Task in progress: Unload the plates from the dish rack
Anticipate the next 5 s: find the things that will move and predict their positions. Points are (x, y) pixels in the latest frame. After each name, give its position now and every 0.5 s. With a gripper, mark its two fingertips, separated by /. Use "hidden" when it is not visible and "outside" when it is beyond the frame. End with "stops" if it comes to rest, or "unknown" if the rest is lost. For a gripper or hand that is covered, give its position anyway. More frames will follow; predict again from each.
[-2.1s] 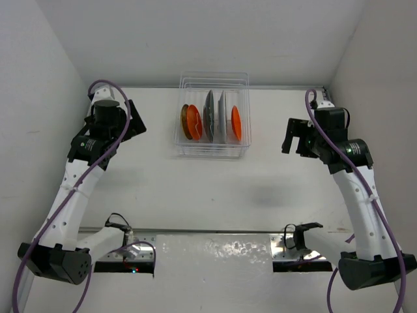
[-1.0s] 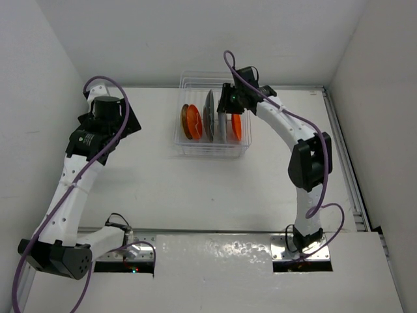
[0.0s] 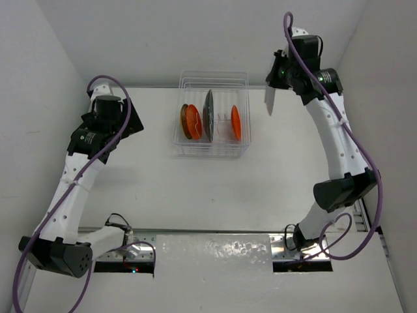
red and teal floral plate: (271, 87) (283, 116) (283, 136) (280, 134) stops
dark teal plate: (208, 116) (208, 116) (208, 116) (208, 116) (208, 117) (207, 117) (210, 100) (192, 91) (219, 118) (231, 108) (267, 109)
robot's left gripper: (109, 132)/(136, 122) (113, 132)/(140, 124) (121, 124)/(147, 116) (182, 104)/(208, 106) (201, 121)/(215, 125) (202, 119)/(203, 119) (200, 96)/(202, 96) (163, 88)/(165, 87) (202, 122)/(204, 121) (212, 114)/(213, 114) (180, 100)/(201, 91)
robot's right gripper: (268, 79)/(270, 79) (272, 120)/(273, 120) (266, 128)/(282, 125) (265, 123)/(290, 126) (278, 130)/(304, 135) (279, 129)/(306, 134) (267, 120)/(291, 125) (256, 82)/(264, 90) (250, 86)/(256, 92) (247, 102)/(249, 104) (281, 113)/(281, 114)

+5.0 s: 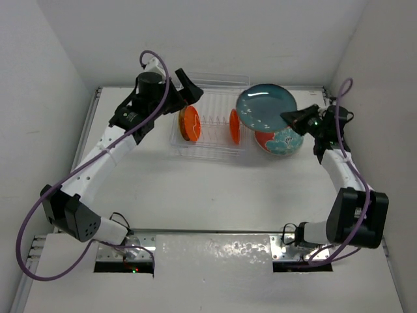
dark teal plate: (267, 108) (282, 131) (282, 134) (279, 133) stops
small orange plate: (235, 127) (235, 127) (235, 127) (235, 127) (234, 127) (233, 125) (227, 123) (214, 166) (209, 196) stops
robot's left gripper: (180, 100)/(201, 91) (172, 111)/(196, 108) (200, 105)/(224, 106) (209, 123)/(232, 127) (221, 117)/(237, 118) (228, 122)/(230, 122) (219, 97)/(222, 97) (206, 182)/(207, 182) (187, 186)/(209, 184) (179, 79)/(197, 76) (181, 108)/(191, 109)
robot's right gripper: (281, 113)/(281, 114) (298, 139)/(298, 140) (284, 132)/(298, 148) (276, 143)/(294, 154) (281, 151)/(302, 162) (286, 144)/(309, 155) (282, 141)/(303, 151) (271, 133)/(288, 144) (270, 132)/(288, 142) stops

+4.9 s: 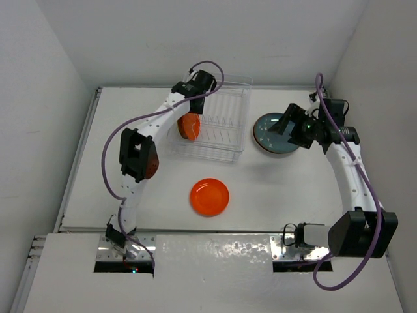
small orange plate: (191, 122) (191, 122) (186, 112) (204, 143) (208, 183) (210, 198) stops
yellow patterned plate: (185, 121) (185, 121) (185, 121) (185, 121) (185, 121) (185, 121) (185, 121) (181, 117) (181, 101) (204, 174) (208, 197)
robot's left gripper: (182, 110)/(192, 111) (182, 114)/(185, 115) (177, 104)/(178, 104) (182, 109)/(183, 109) (194, 187)/(194, 187) (180, 165)/(203, 168) (166, 100)/(185, 99) (173, 110)/(175, 111) (162, 89)/(164, 89) (196, 165)/(198, 165) (191, 188)/(210, 189)
robot's right gripper: (270, 130)/(288, 140) (268, 131)/(286, 140) (269, 126)/(287, 137) (270, 119)/(288, 130) (268, 125)/(286, 136) (269, 126)/(288, 136) (269, 130)/(287, 139) (268, 134)/(287, 143) (269, 133)/(288, 143) (268, 131)/(287, 140) (270, 129)/(288, 138)

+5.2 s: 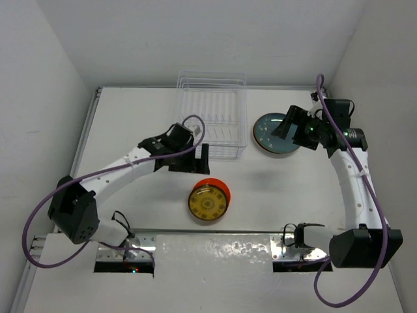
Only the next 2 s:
robot's left gripper: (186, 171)/(208, 173) (154, 138)/(180, 136) (89, 136)/(117, 121) (91, 153)/(119, 140) (92, 153)/(120, 140)
robot's right gripper: (273, 133)/(294, 141) (284, 141)/(308, 146) (303, 142)/(334, 144) (309, 157)/(341, 159) (310, 157)/(342, 159)

